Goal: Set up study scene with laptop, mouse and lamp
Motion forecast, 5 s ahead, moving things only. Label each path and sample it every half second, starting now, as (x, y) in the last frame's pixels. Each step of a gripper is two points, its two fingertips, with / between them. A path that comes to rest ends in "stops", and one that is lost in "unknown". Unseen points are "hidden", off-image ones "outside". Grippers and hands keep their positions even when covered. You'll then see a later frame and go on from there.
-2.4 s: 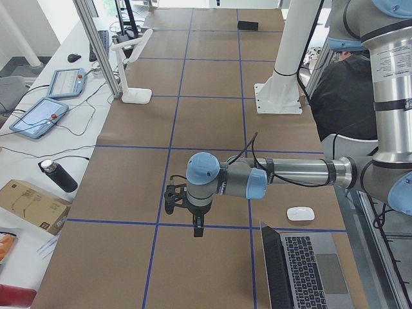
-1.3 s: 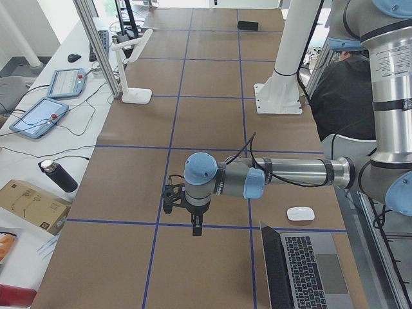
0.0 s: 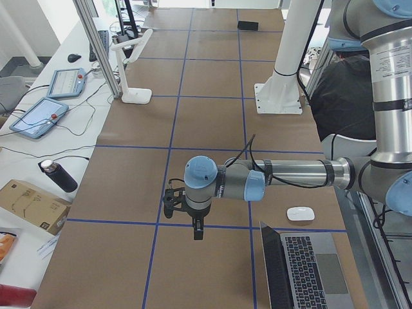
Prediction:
grey laptop: (305, 273) (305, 273) (305, 273) (305, 273) (305, 273) (305, 273) (305, 273) (305, 273) (305, 273) (294, 269) (277, 263)
robot's left gripper: (197, 235)/(197, 211) (200, 238)/(198, 214) (216, 247)/(205, 225) (252, 245)/(229, 231) (267, 242)/(241, 236) (275, 253)/(248, 249) (280, 260)/(254, 258) (280, 266)/(254, 263) (274, 266)/(262, 265) (270, 258)/(268, 258) (259, 244)/(257, 244)

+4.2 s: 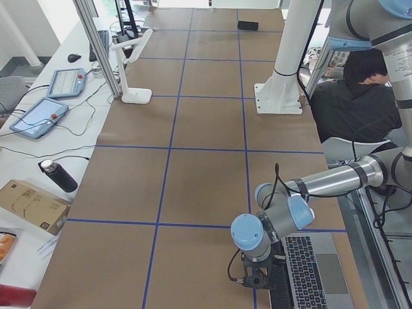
grey laptop: (305, 273) (287, 267) (270, 260) (251, 234) (228, 187) (205, 140) (209, 123) (215, 108) (212, 109) (209, 110) (206, 111)
robot's left gripper: (271, 265)/(268, 265) (268, 251)/(266, 251) (249, 237)/(247, 237) (216, 188)/(214, 188) (189, 132)/(187, 132) (189, 100)/(188, 101) (197, 87)/(196, 87) (199, 82)/(199, 82) (200, 82)/(199, 83) (194, 85)/(193, 86) (186, 89)/(185, 89)
robot's right gripper: (211, 7)/(211, 3) (211, 6)/(211, 3) (214, 6)/(214, 2) (216, 5)/(216, 2) (218, 4)/(218, 1) stops

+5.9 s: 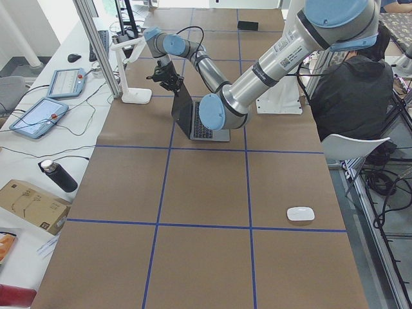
robot's left gripper: (179, 97)/(178, 97) (178, 98)/(178, 98) (182, 97)/(174, 98) (184, 97)/(169, 99) (182, 99)/(165, 98) (186, 110)/(173, 104) (184, 115)/(176, 106) (179, 122)/(178, 111) (174, 129)/(177, 117) (175, 132)/(178, 119) (175, 133)/(177, 120)
robot's right gripper: (218, 3)/outside (218, 3)/outside (218, 3)/outside (218, 3)/outside (218, 3)/outside (219, 3)/outside (224, 5)/(223, 2) (229, 9)/(226, 6) (233, 13)/(228, 11) (236, 17)/(231, 17) (238, 20)/(233, 21)

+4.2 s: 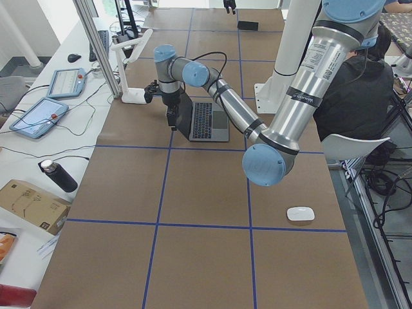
black mouse pad: (248, 26) (248, 26) (248, 26) (248, 26) (248, 26) (248, 26) (249, 25) (247, 24) (244, 23) (241, 23) (234, 26)
robot's right gripper: (235, 15)/(229, 14) (237, 19)/(232, 19) (239, 21)/(234, 21) (242, 22)/(237, 23) (244, 22)/(238, 23) (245, 23)/(240, 24) (244, 25)/(242, 26) (242, 26)/(242, 26) (240, 23)/(240, 23) (239, 17)/(239, 17) (232, 18)/(232, 18)

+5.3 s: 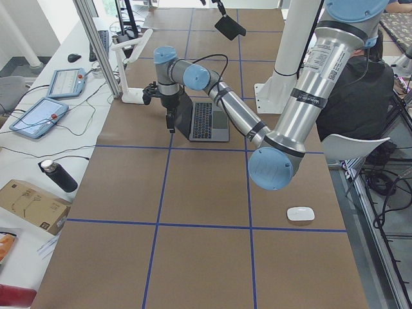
black mouse pad: (230, 28) (228, 38) (225, 48) (219, 56) (214, 68) (209, 80) (209, 83) (209, 86) stops
robot's left gripper: (173, 133)/(175, 120) (173, 137)/(176, 124) (172, 140)/(174, 127) (171, 144)/(173, 130) (171, 149)/(173, 135) (172, 153)/(174, 139) (172, 157)/(174, 143) (171, 158)/(174, 144) (171, 161)/(173, 147) stops
robot's right gripper: (227, 23)/(227, 23) (226, 35)/(226, 35) (222, 43)/(222, 43) (213, 57)/(213, 57) (208, 66)/(208, 66) (202, 77)/(202, 77) (200, 82)/(200, 82) (200, 84)/(200, 84) (200, 87)/(200, 87) stops

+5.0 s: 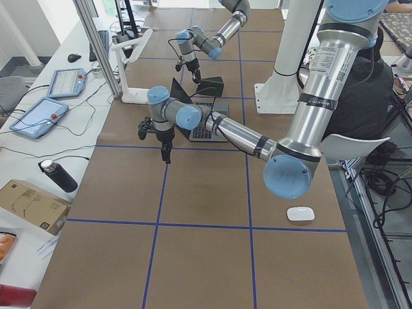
robot's left gripper: (168, 163)/(171, 149) (168, 163)/(170, 148) (167, 163)/(170, 149) (171, 168)/(174, 153) (195, 189)/(197, 173) (225, 224)/(223, 204) (259, 243)/(253, 221) (267, 243)/(260, 221) (266, 236)/(258, 215) (263, 224)/(256, 205) (274, 222)/(268, 204)
robot's right gripper: (201, 88)/(201, 88) (199, 89)/(200, 84) (187, 81)/(190, 76) (178, 73)/(182, 68) (177, 55)/(181, 50) (184, 44)/(187, 38) (194, 39)/(195, 32) (197, 40)/(198, 33) (199, 43)/(200, 36) stops

